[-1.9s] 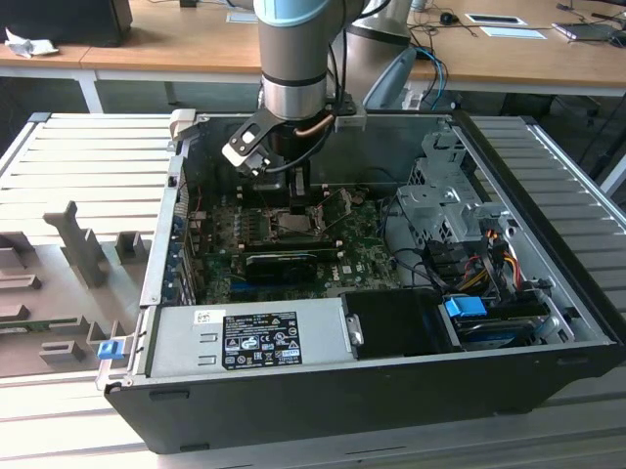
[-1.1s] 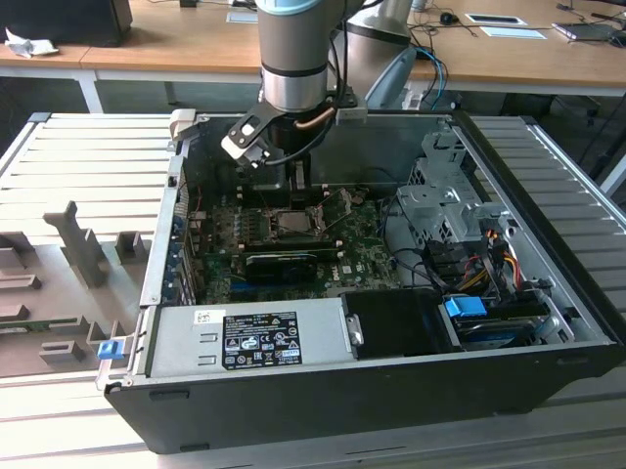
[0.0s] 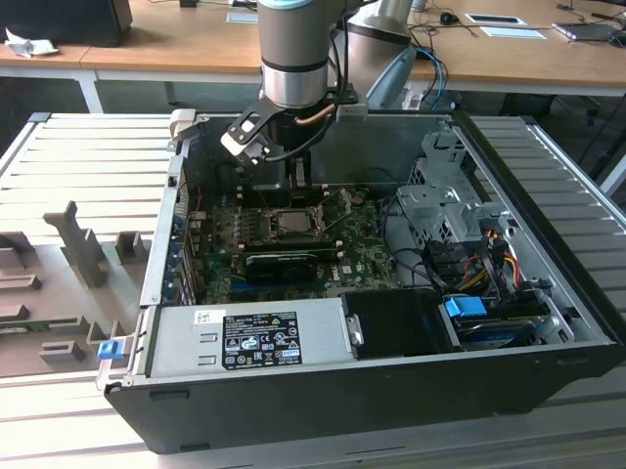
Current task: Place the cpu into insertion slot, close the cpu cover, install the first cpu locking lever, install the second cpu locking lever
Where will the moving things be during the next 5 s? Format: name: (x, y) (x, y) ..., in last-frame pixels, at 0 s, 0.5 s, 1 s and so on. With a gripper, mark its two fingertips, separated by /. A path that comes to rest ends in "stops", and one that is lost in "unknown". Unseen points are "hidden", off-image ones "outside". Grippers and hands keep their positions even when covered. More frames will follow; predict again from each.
gripper: (302, 209)/(302, 208) (302, 204)/(302, 203) (302, 200)/(302, 200) (305, 198)/(305, 197) (307, 191)/(307, 191) (318, 191)/(317, 191) (326, 190)/(326, 190) (328, 185)/(328, 185) (333, 185)/(333, 184) (338, 184)/(338, 184) (343, 183)/(343, 182)

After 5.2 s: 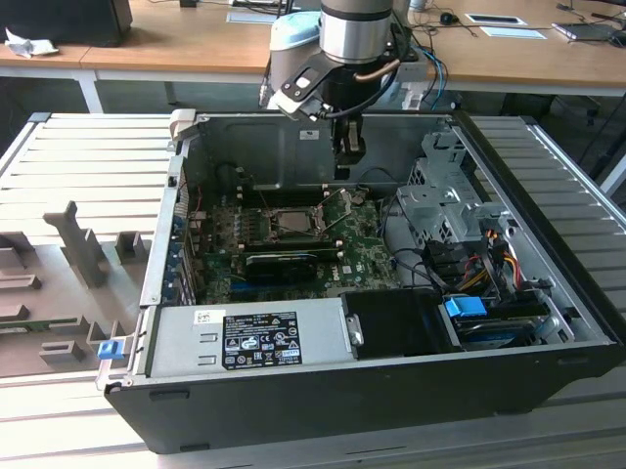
gripper: (344, 182)/(344, 181) (347, 181)/(347, 180) (355, 181)/(355, 180) (360, 180)/(360, 180) (363, 181)/(363, 180) (363, 181)/(363, 181) (362, 184)/(362, 184) (362, 189)/(362, 189) (363, 196)/(363, 196) (364, 204)/(364, 204) (361, 206)/(361, 206)

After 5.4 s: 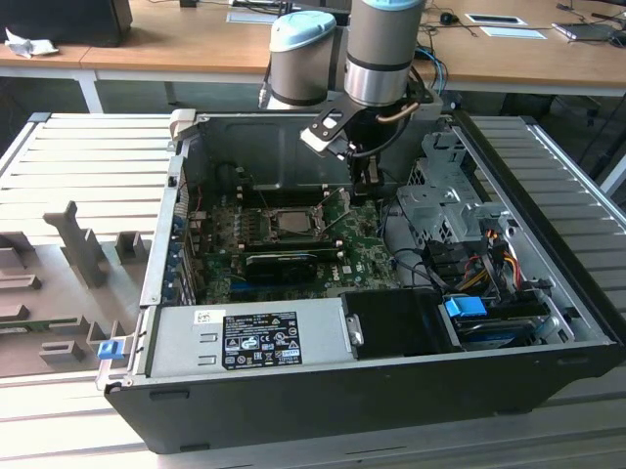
metal CPU socket cover: (334, 209) (332, 208) (331, 207) (329, 206) (327, 205) (324, 204) (322, 203) (320, 203) (318, 203) (316, 203) (304, 214)
gripper: (359, 206)/(359, 206) (358, 206)/(358, 206) (354, 206)/(354, 206) (350, 206)/(350, 206) (347, 206)/(346, 206) (344, 206)/(344, 206) (340, 206)/(340, 206) (337, 206)/(337, 206) (335, 206)/(334, 206) (331, 206)/(331, 206) (323, 207)/(323, 206)

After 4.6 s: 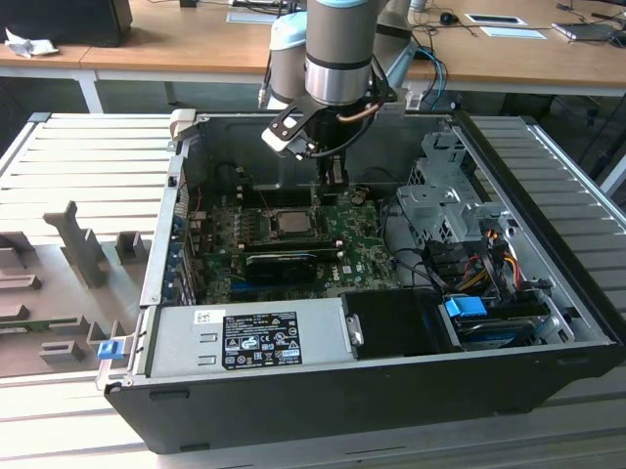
metal CPU socket cover: (315, 203) (301, 216) (295, 222) stops
gripper: (330, 206)/(330, 206) (321, 207)/(321, 207) (318, 211)/(318, 210) (316, 211)/(316, 211) (308, 211)/(308, 211) (303, 212)/(303, 211) (298, 212)/(298, 211) (298, 210)/(298, 210) (298, 209)/(298, 209) (298, 207)/(298, 207) (299, 203)/(298, 202)

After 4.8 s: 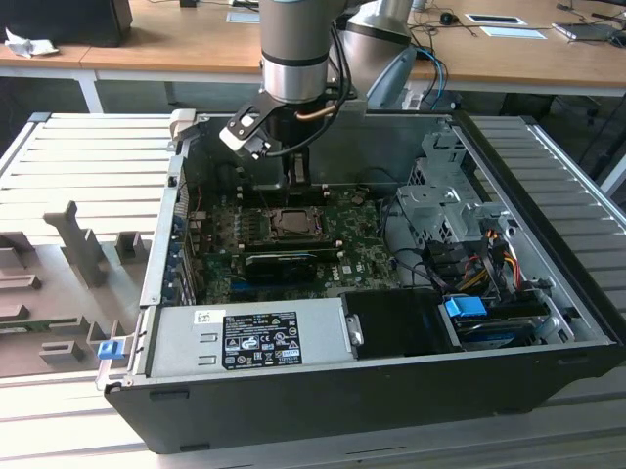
gripper: (298, 205)/(298, 205) (299, 200)/(299, 200) (299, 194)/(299, 193) (300, 188)/(300, 187) stops

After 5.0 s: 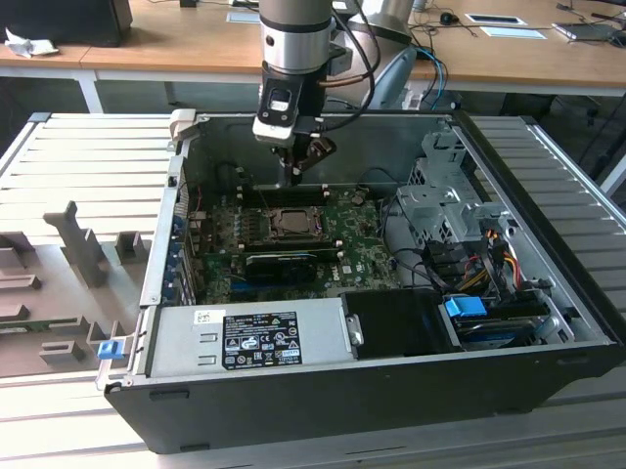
gripper: (297, 187)/(297, 187) (297, 187)/(296, 187) (296, 187)/(296, 187) (296, 187)/(295, 187) (295, 187)/(295, 187) (295, 187)/(294, 187) (294, 189)/(293, 189) (293, 189)/(293, 189) (286, 189)/(285, 189) (281, 190)/(280, 190) (271, 190)/(271, 190)

